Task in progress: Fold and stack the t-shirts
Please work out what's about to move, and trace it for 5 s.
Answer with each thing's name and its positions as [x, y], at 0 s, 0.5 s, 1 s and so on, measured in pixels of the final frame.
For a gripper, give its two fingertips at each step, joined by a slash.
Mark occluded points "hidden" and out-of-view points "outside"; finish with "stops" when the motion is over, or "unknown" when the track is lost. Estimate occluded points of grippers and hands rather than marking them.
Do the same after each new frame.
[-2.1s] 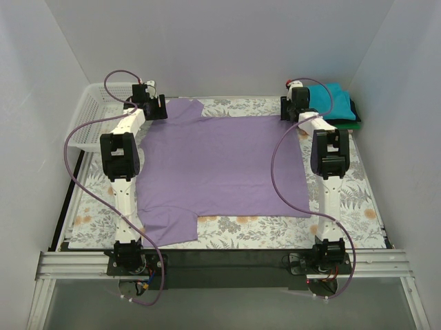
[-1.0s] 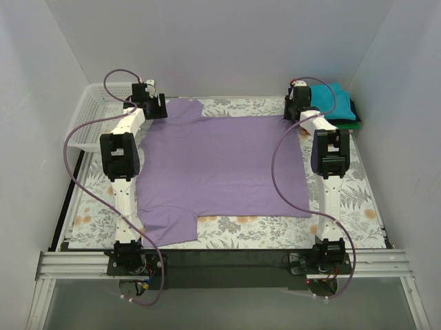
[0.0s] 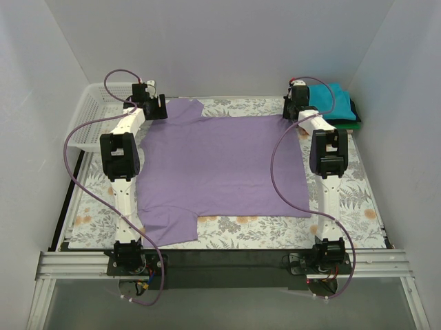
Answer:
robot's left gripper: [159, 119]/[168, 110] [157, 110]/[167, 101] [160, 118]/[169, 110] [163, 113]/[167, 109] [165, 111]/[165, 111] [163, 107]/[164, 107] [162, 111]/[168, 106] [163, 111]/[169, 106] [171, 107]/[172, 107] [173, 103]/[173, 103] [168, 95]/[168, 95]

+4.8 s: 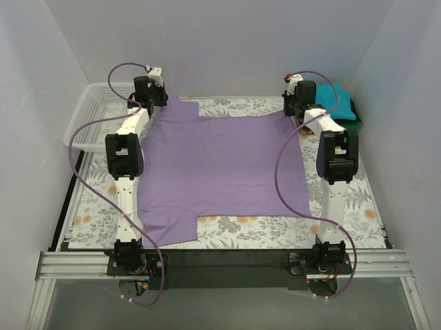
purple t-shirt: [219, 168] [219, 168] [219, 169] [219, 171] [219, 174] [219, 178] stops
robot's left gripper: [172, 95]/[172, 95] [162, 97]/[162, 97] [162, 103]/[162, 103] [160, 108]/[160, 108] [158, 121]/[158, 121] [157, 129]/[157, 129] [158, 145]/[158, 145] [159, 158]/[159, 158] [155, 138]/[160, 136] [163, 146]/[168, 143] [165, 150]/[169, 147]
robot's right gripper: [286, 107]/[286, 107] [289, 104]/[289, 104] [291, 105]/[291, 105] [294, 108]/[294, 108] [296, 117]/[296, 117] [295, 124]/[295, 124] [294, 135]/[294, 135] [294, 143]/[295, 143] [291, 147]/[301, 140] [281, 140]/[288, 135] [276, 140]/[283, 135]

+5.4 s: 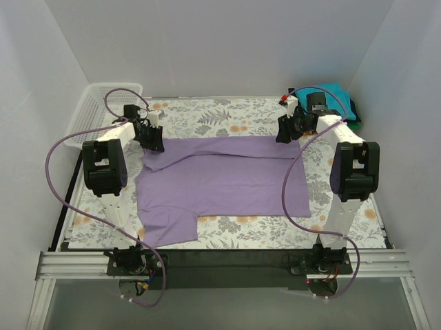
robot's left gripper: [166, 150]/[169, 149] [168, 151]/[168, 151] [167, 147]/[171, 145] [167, 149]/[173, 147] [170, 152]/[170, 152] [168, 150]/[170, 150] [171, 153]/[171, 153] [175, 187]/[184, 185] [173, 163]/[179, 160] [191, 172]/[196, 169] [195, 172]/[199, 170]
robot's right gripper: [277, 140]/[283, 135] [277, 140]/[283, 135] [277, 140]/[283, 135] [277, 144]/[284, 139] [277, 144]/[284, 139] [277, 144]/[284, 139] [277, 144]/[284, 139] [277, 144]/[284, 140] [280, 145]/[286, 141] [283, 149]/[289, 146] [284, 149]/[289, 146]

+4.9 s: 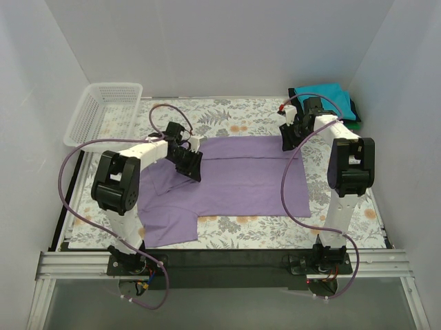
purple t-shirt: [219, 181] [219, 181] [217, 173] [215, 167] [214, 165] [214, 165] [214, 165] [214, 165] [214, 165] [213, 168] [217, 160]
robot's left gripper: [201, 181]/[205, 179] [174, 159]/[178, 155] [168, 157]/[171, 154] [163, 143]/[172, 135] [157, 182]/[167, 179] [157, 183]/[167, 180] [156, 191]/[164, 190] [149, 203]/[158, 207] [152, 214]/[152, 214] [150, 210]/[150, 210] [153, 174]/[153, 174]
robot's right gripper: [283, 149]/[289, 146] [286, 150]/[290, 148] [285, 144]/[289, 142] [279, 142]/[291, 131] [284, 201]/[289, 191] [292, 205]/[296, 195] [296, 199]/[296, 199] [295, 199]/[295, 199] [295, 199]/[295, 199] [301, 195]/[301, 195] [301, 168]/[301, 168]

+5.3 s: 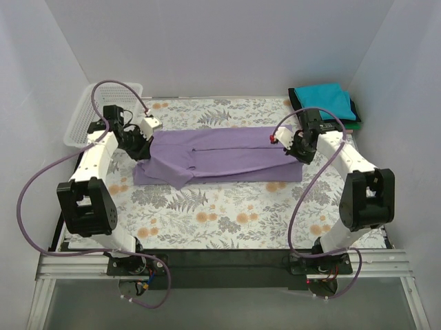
robot's left gripper: [154, 161]/[154, 161] [157, 152]/[157, 152] [157, 148]/[157, 148] [157, 146]/[157, 146] [156, 146]/[156, 146] [156, 150]/[165, 145] [172, 166]/[178, 157] [188, 165]/[189, 164] [180, 167]/[188, 165] [183, 175]/[189, 176] [184, 173]/[186, 173]
robot's right gripper: [301, 160]/[301, 160] [298, 155]/[298, 155] [297, 155]/[297, 155] [297, 152]/[297, 152] [295, 152]/[296, 151] [287, 151]/[294, 140] [276, 160]/[283, 152] [275, 160]/[282, 153] [275, 162]/[282, 155] stops

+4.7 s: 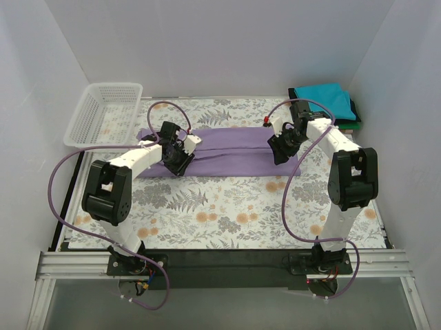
robot's left gripper: [184, 176]/[188, 176] [184, 173]/[186, 173] [184, 174]/[187, 174] [186, 171]/[186, 171] [190, 139]/[190, 139] [186, 126]/[197, 126] [157, 136]/[167, 133] [154, 156]/[166, 155] [161, 159]/[168, 160] [163, 131]/[167, 131] [154, 146]/[163, 145]
robot's right gripper: [275, 163]/[282, 156] [275, 164]/[282, 157] [276, 164]/[282, 157] [276, 165]/[282, 158] [276, 165]/[282, 159] [275, 173]/[280, 167] [270, 179]/[275, 173] [271, 178]/[275, 173] [272, 177]/[277, 171] [273, 177]/[278, 171] [281, 173]/[286, 167]

